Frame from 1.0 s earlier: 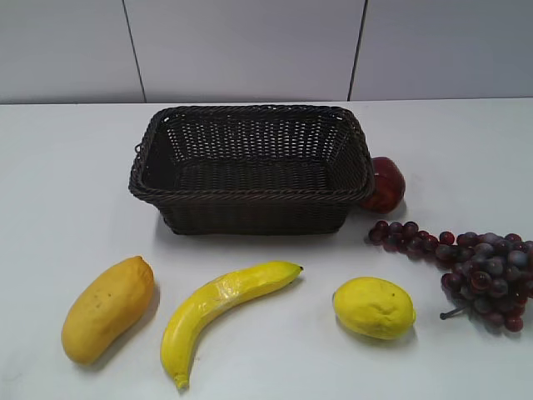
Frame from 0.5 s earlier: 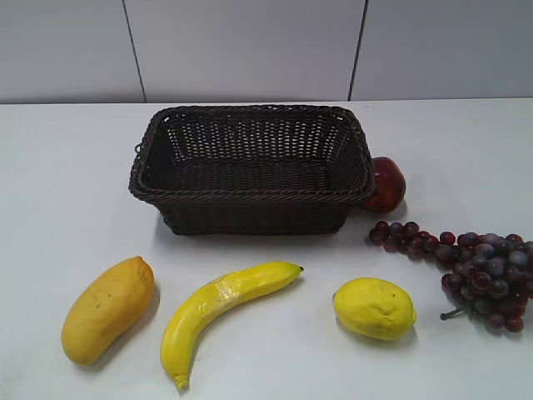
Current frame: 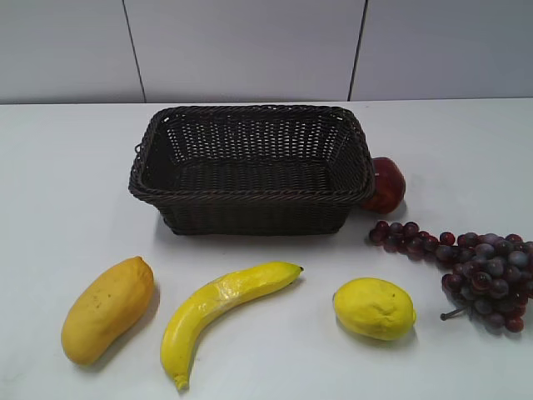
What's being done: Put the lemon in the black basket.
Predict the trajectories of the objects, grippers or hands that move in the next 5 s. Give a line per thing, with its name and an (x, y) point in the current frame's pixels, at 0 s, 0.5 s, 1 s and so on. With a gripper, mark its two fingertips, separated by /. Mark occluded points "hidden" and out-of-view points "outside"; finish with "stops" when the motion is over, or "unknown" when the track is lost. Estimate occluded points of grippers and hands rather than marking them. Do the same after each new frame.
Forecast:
yellow lemon: (374, 308) (374, 308) (368, 305) (356, 279) (327, 190) (270, 119) (252, 147) (241, 173) (234, 177) stops
robot's right gripper: outside (502, 273)/(521, 223) (399, 301)/(397, 249) (389, 334)/(384, 289) (375, 267)/(373, 224) (268, 109)/(285, 83) (262, 163)/(282, 138) (349, 82)/(389, 62) (493, 97)/outside outside outside

